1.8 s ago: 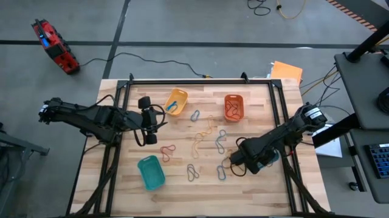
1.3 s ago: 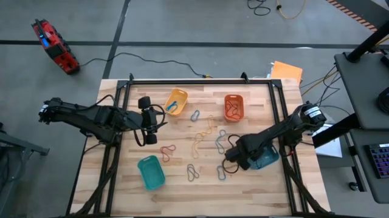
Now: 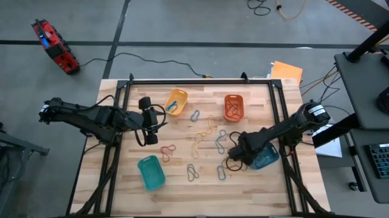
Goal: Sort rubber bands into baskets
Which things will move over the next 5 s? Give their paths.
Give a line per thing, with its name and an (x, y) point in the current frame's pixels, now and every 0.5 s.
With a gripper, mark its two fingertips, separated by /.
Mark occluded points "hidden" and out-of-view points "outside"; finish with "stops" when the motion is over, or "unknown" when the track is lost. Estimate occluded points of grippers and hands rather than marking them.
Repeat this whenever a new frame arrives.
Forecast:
yellow rubber band: (197, 145) (197, 145) (197, 145) (197, 145) (197, 145) (197, 145) (197, 145) (197, 145) (197, 145) (194, 147) (186, 152)
robot's left gripper: (166, 114)/(168, 122) (172, 124)/(172, 131) (175, 131)/(175, 138) (181, 137)/(181, 144) (188, 142)/(190, 148) (192, 142)/(194, 148) (196, 143)/(198, 149) (196, 145)/(197, 148) (196, 147)/(196, 147) (196, 145)/(196, 145) (188, 152)/(188, 152)
robot's right gripper: (256, 151)/(260, 145) (225, 144)/(228, 139) (209, 141)/(210, 136) (214, 139)/(214, 133) (223, 134)/(224, 129) stops

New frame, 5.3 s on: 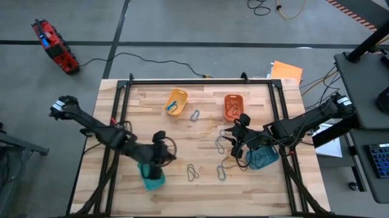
yellow rubber band: (171, 161) (156, 172) (154, 173) (153, 173) (153, 171) (154, 171) (154, 174) (153, 175) (153, 174) hidden (153, 174)
robot's left gripper: (176, 159)/(176, 159) (154, 166)/(154, 166) (150, 168)/(150, 168) (147, 165)/(147, 165) (148, 168)/(148, 168) (151, 162)/(151, 162) (153, 170)/(153, 170) (150, 167)/(150, 167) (150, 166)/(150, 166) (161, 164)/(161, 164) (168, 151)/(168, 151)

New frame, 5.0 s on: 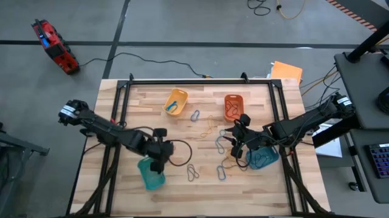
red rubber band: (167, 152) (167, 152) (167, 152) hidden hidden hidden hidden (181, 141) (189, 139) (196, 139) (199, 139)
robot's left gripper: (168, 151)/(168, 151) (169, 145)/(169, 145) (171, 142)/(171, 146) (172, 142)/(173, 149) (170, 144)/(171, 152) (170, 147)/(171, 150) (174, 145)/(174, 145) (185, 137)/(185, 137) (192, 136)/(192, 136) (198, 137)/(198, 137) (200, 137)/(200, 137)
robot's right gripper: (223, 136)/(225, 131) (223, 133)/(225, 127) (223, 133)/(225, 127) (223, 133)/(225, 127) (223, 133)/(225, 127) (223, 133)/(225, 127) (223, 133)/(225, 127) (219, 133)/(221, 128) (206, 138)/(207, 132) (202, 140)/(204, 134) (202, 139)/(203, 133)

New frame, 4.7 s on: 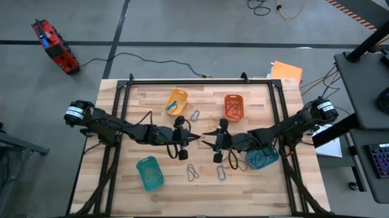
red rubber band: (198, 139) (199, 139) (201, 139) (202, 139) (212, 121) hidden hidden (230, 110) hidden hidden hidden
robot's right gripper: (202, 140)/(203, 134) (202, 138)/(203, 132) (202, 136)/(202, 135) (202, 137)/(202, 137) (212, 117)/(212, 117) (229, 94)/(229, 94) (236, 103)/(236, 103) (236, 104)/(236, 104) (234, 109)/(234, 109) (234, 108)/(234, 107) (232, 113)/(233, 113)

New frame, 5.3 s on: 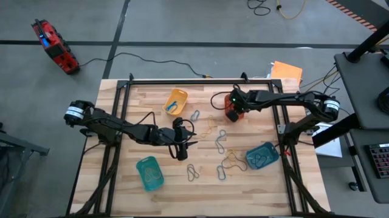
light teal rubber band: (220, 142) (220, 142) (220, 142) (220, 142) (220, 142) hidden (220, 142) hidden hidden (198, 145) (198, 145)
robot's left gripper: (196, 135)/(198, 141) (196, 135)/(197, 141) (196, 135)/(197, 141) (196, 135)/(197, 142) (194, 135)/(195, 141) (185, 126)/(186, 133) (185, 127)/(186, 134) (189, 130)/(190, 137) (192, 133)/(193, 142) (200, 140)/(200, 152) (202, 142)/(202, 153)
robot's right gripper: (236, 107)/(236, 107) (232, 108)/(233, 107) (234, 111)/(238, 107) (228, 118)/(231, 113) (219, 139)/(222, 133) (217, 144)/(221, 139) (215, 147)/(219, 142) (218, 144)/(218, 144) (212, 143)/(212, 143) (203, 144)/(203, 144) (202, 144)/(202, 144)

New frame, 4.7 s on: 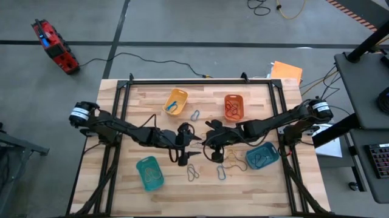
robot's left gripper: (201, 141)/(201, 153) (202, 141)/(202, 151) (202, 145)/(202, 145) (199, 143)/(199, 143) (186, 116)/(186, 116) (175, 97)/(175, 97) (175, 102)/(175, 102) (176, 103)/(176, 103) (177, 101)/(179, 103) (177, 99)/(180, 103) (183, 101)/(186, 106)
robot's right gripper: (202, 144)/(202, 144) (202, 144)/(202, 144) (201, 143)/(201, 143) (201, 143)/(201, 137) (206, 130)/(208, 122) (211, 119)/(214, 111) (212, 119)/(215, 111) (212, 119)/(215, 112) (212, 119)/(215, 112) (214, 123)/(216, 116) (220, 136)/(222, 128)

